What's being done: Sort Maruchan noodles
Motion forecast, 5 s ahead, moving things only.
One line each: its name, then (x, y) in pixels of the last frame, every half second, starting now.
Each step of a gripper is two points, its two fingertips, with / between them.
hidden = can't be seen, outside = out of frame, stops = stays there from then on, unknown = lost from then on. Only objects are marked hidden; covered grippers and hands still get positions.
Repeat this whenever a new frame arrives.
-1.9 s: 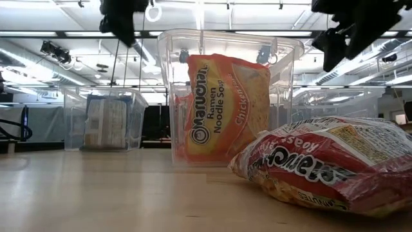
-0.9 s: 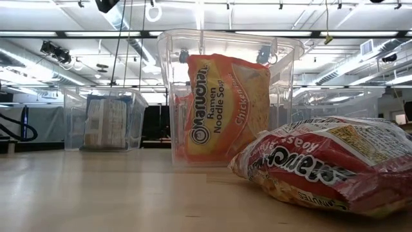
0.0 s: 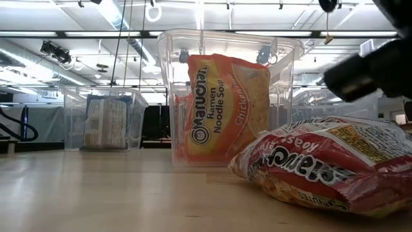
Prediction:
dark red ramen packet: hidden hidden hidden hidden hidden hidden hidden (317, 41) (319, 89) (317, 117) (315, 129)
robot's left gripper: outside outside outside outside outside outside outside outside (164, 1)/outside outside (151, 3)/outside
robot's right gripper: outside outside outside outside outside outside outside (316, 19)/(316, 19) (314, 75)/(314, 74) (308, 111)/(308, 110) (309, 115)/(312, 114)

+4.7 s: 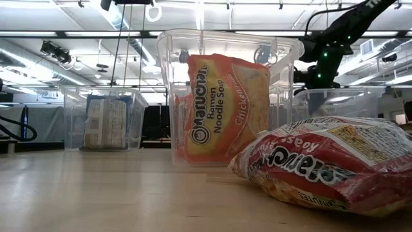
robot's left gripper: (151, 1)/outside (151, 3)/outside outside outside outside outside outside outside outside outside outside
robot's right gripper: (308, 114)/(309, 113) (308, 114)/(312, 113) (303, 86)/(310, 85) (294, 18)/(294, 32) outside outside outside outside outside (323, 22)/(323, 22) (324, 71)/(324, 71)

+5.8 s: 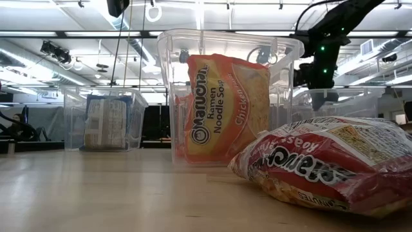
dark red roast chicken ramen packet: (335, 165) (335, 165) (335, 165) (335, 165) (335, 165) (335, 165) (314, 166) (298, 160) (283, 155) (267, 149) (282, 154)
clear plastic bin: (230, 98) (230, 98) (230, 98) (230, 98) (230, 98) (230, 98) (230, 98) (233, 98) (236, 98) stops
orange chicken ramen packet: (227, 110) (227, 110) (227, 110) (227, 110) (227, 110) (227, 110) (227, 110) (232, 110) (238, 110) (243, 110) (243, 110)
robot's left gripper: outside outside outside outside outside (42, 60)/(13, 41) (137, 133)/(119, 138) (179, 158)/(169, 164) (194, 165)/(184, 173) (206, 161)/(195, 166) (210, 151)/(200, 153)
robot's right gripper: (315, 110)/(314, 108) (296, 71)/(298, 70) outside/(286, 4) outside outside outside/(375, 115) (411, 165)/(336, 117) (396, 159)/(309, 107) (324, 183)/(266, 126) (306, 158)/(266, 112) (366, 159)/(311, 109)

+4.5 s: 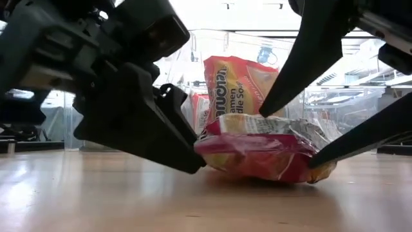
dark red roast chicken ramen packet: (267, 149) (282, 154) (287, 157) (272, 157) (247, 157) (221, 157) (232, 123) (268, 67) (303, 11) (327, 55) (334, 111)
robot's left gripper: (206, 161)/(195, 166) (210, 151)/(200, 153) (207, 136)/(195, 137) (192, 108)/(165, 99) (160, 100)/(149, 101) (174, 162)/(163, 166) (159, 166)/(145, 170) (123, 117)/(106, 115) (49, 46)/(30, 27) outside outside
robot's right gripper: (306, 158)/(266, 112) (366, 159)/(311, 109) (389, 175)/(345, 139) (279, 161)/(254, 129) (329, 118)/(286, 77) (293, 177)/(248, 124) (247, 150)/(219, 106) (285, 77)/(266, 65) outside (330, 45)/(329, 45) (331, 104)/(330, 105)

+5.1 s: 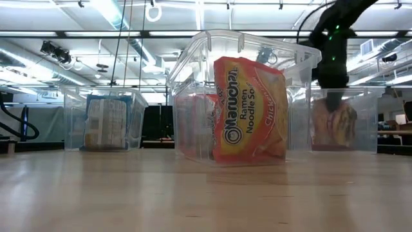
dark red roast chicken ramen packet: (333, 123) (324, 128) (321, 129) (320, 133) (323, 136) stops
dark red ramen packet: hidden hidden hidden hidden hidden hidden hidden hidden hidden (109, 0) (159, 7)
robot's right gripper: (330, 111)/(330, 112) (321, 122)/(321, 122) (317, 120)/(316, 120) (313, 119)/(313, 118) (309, 98)/(311, 97) (288, 39)/(288, 42) (289, 18)/(290, 24) (284, 9)/(284, 15) outside outside outside

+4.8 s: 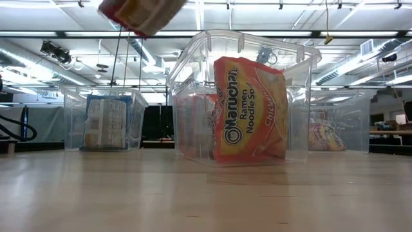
dark red ramen packet: (145, 2) (187, 18) (202, 22) (211, 21) (229, 23) (276, 58) (326, 102) (330, 122) (331, 126) stops
robot's right gripper: outside outside outside (227, 1)/(222, 4) outside (293, 49)/(293, 49) (321, 85)/(322, 86) (319, 114)/(319, 114) (310, 93)/(314, 96) (301, 37)/(302, 41) outside

